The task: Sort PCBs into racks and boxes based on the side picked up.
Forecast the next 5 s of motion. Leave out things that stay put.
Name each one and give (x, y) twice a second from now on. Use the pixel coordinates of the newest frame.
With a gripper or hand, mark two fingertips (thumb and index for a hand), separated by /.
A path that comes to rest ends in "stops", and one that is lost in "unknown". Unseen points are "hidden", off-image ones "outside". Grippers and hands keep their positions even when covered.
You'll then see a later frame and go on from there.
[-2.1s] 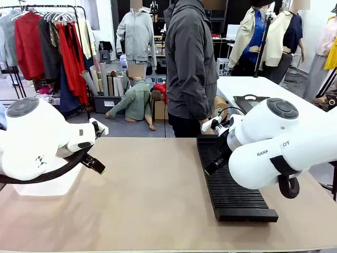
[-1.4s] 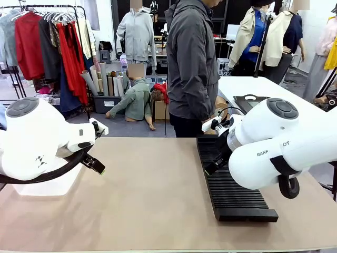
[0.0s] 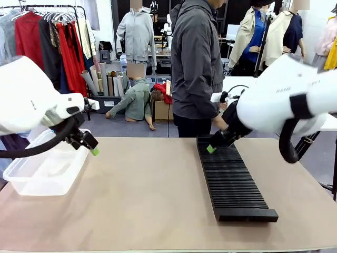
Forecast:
black tray with handles: hidden (258, 108) (243, 106) (213, 107) (175, 115) (153, 123) (151, 127) (152, 125) (150, 125) (150, 125) (147, 126)
green circuit board: hidden hidden hidden (201, 110) (159, 117) (138, 124) (136, 126) (140, 121) (147, 114) (152, 107) (151, 108)
green circuit board: hidden hidden hidden (217, 106) (187, 116) (167, 123) (165, 127) (166, 125) (164, 125) (162, 125) (160, 126)
hand on the left: (229, 127)/(228, 132) (273, 116)/(271, 122) (233, 110)/(232, 116) (186, 109)/(186, 114) (139, 112)/(135, 117) (128, 117)/(113, 121) (148, 123)/(123, 126) (141, 117)/(140, 114) (144, 110)/(147, 107) (148, 100)/(155, 96) (148, 101)/(155, 96)
hand on the right: (226, 104)/(225, 109) outside (238, 89)/(238, 93) (224, 98)/(229, 102) (199, 108)/(207, 113) (182, 115)/(190, 121) (181, 119)/(189, 125) (182, 118)/(190, 125) (178, 117)/(187, 123) (176, 117)/(185, 123) (174, 117)/(183, 124)
robot's left gripper: (97, 155)/(80, 149) (93, 128)/(81, 134) (73, 101)/(69, 119) (41, 95)/(42, 115) (32, 96)/(35, 117) stops
robot's right gripper: (226, 145)/(209, 151) (234, 132)/(216, 126) (249, 112)/(248, 90) (283, 115)/(291, 90) (287, 119)/(296, 94) stops

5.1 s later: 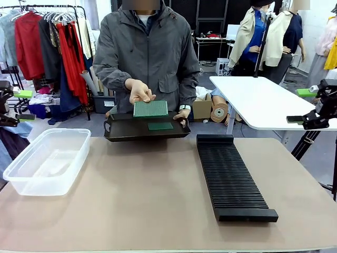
green circuit board: (151, 109) (151, 110) (151, 112) (152, 115) (154, 116) (156, 117) (157, 118) (160, 119) (162, 121) stops
green circuit board: (160, 126) (160, 128) (161, 129) (163, 130) (165, 131) (166, 131) stops
hand on the left: (148, 101)/(155, 96) (149, 102)/(156, 97) (148, 104)/(155, 99) (150, 107)/(157, 102) (152, 109)/(158, 103) (153, 109)/(160, 104) (155, 109)/(162, 105) (158, 111)/(164, 106) (160, 112)/(166, 108) stops
hand on the right: (174, 118)/(183, 124) (174, 120)/(183, 125) (175, 120)/(184, 126) (177, 122)/(186, 128) (180, 123)/(188, 129) stops
robot's right gripper: (287, 119)/(297, 94) (262, 127)/(267, 103) (241, 125)/(245, 104) (223, 126)/(226, 106) (209, 126)/(211, 107) (197, 128)/(198, 111) (185, 127)/(185, 110) (176, 128)/(176, 112) (169, 127)/(169, 111) (167, 127)/(168, 111) (165, 124)/(165, 115)

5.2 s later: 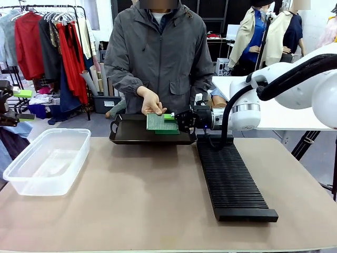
black tray with handles: (153, 130) (153, 130) (153, 130) (152, 130) (150, 131) (146, 130) (145, 130) (144, 130) (146, 130) (147, 131) (149, 129)
green circuit board: (162, 122) (162, 123) (162, 123) (162, 123) (162, 123) (162, 123) (162, 123) (163, 123) (181, 116) (200, 109) (217, 115)
green circuit board: (167, 130) (167, 130) (167, 130) (166, 130) (164, 131) (160, 130) (160, 129) (159, 129) (160, 130) (162, 131) (164, 131)
hand on the left: (160, 113)/(166, 110) (159, 115)/(164, 110) (159, 115)/(164, 110) (159, 115)/(164, 110) (139, 115)/(143, 115) (113, 124)/(112, 127) (108, 126)/(105, 131) (106, 125)/(104, 130) (108, 126)/(106, 130) (110, 126)/(107, 130) (113, 124)/(110, 128)
hand on the right: (182, 122)/(191, 128) (182, 122)/(191, 128) (182, 123)/(191, 129) (181, 123)/(190, 129) (179, 123)/(187, 129) (176, 122)/(184, 128) (175, 121)/(184, 127) (175, 122)/(183, 128) (176, 122)/(185, 128) (178, 123)/(186, 129) (180, 122)/(189, 129)
robot's right gripper: (164, 122)/(164, 117) (164, 121)/(164, 120) (164, 121)/(164, 120) (164, 121)/(164, 120) (164, 121)/(164, 121) (164, 121)/(164, 121) (164, 121)/(164, 121) (165, 121)/(165, 120) (177, 109)/(178, 109) (202, 105)/(202, 105) (220, 111)/(221, 111)

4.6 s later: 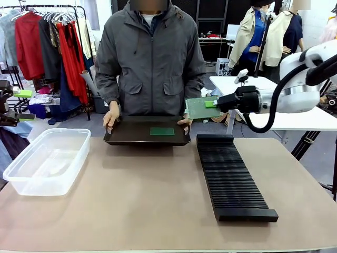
green circuit board: (203, 108) (220, 117) (230, 128) (229, 136) (229, 141) (228, 144) (228, 144) (227, 143) (226, 145) (224, 145) (223, 147)
hand on the left: (110, 126)/(107, 130) (114, 123)/(110, 127) (117, 120)/(114, 124) (114, 121)/(111, 125) (112, 123)/(109, 127) stops
robot's right gripper: (206, 105)/(207, 105) (224, 114)/(224, 114) (233, 125)/(234, 125) (232, 135)/(232, 136) (230, 142)/(230, 142) (230, 142)/(230, 143) (230, 142)/(230, 143) (230, 141)/(230, 141) (228, 144)/(228, 144) (226, 143)/(226, 143) (225, 145)/(225, 145)

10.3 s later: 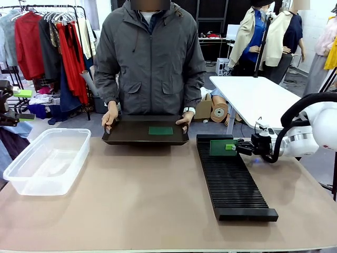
hand on the right: (176, 123)/(185, 129) (179, 122)/(187, 130) (176, 122)/(180, 128) (168, 124)/(171, 132) (165, 126)/(171, 132) (165, 122)/(170, 128) (167, 123)/(166, 122) (167, 125)/(164, 119) (166, 125)/(164, 120) (166, 125)/(162, 120) (164, 122)/(161, 119)
robot's right gripper: (225, 147)/(225, 147) (225, 147)/(225, 147) (225, 144)/(227, 148) (225, 142)/(230, 149) (226, 142)/(231, 150) (226, 142)/(231, 150) (226, 142)/(231, 150) (226, 142)/(231, 150) (222, 131)/(227, 138) (218, 125)/(225, 127) (219, 121)/(226, 109)

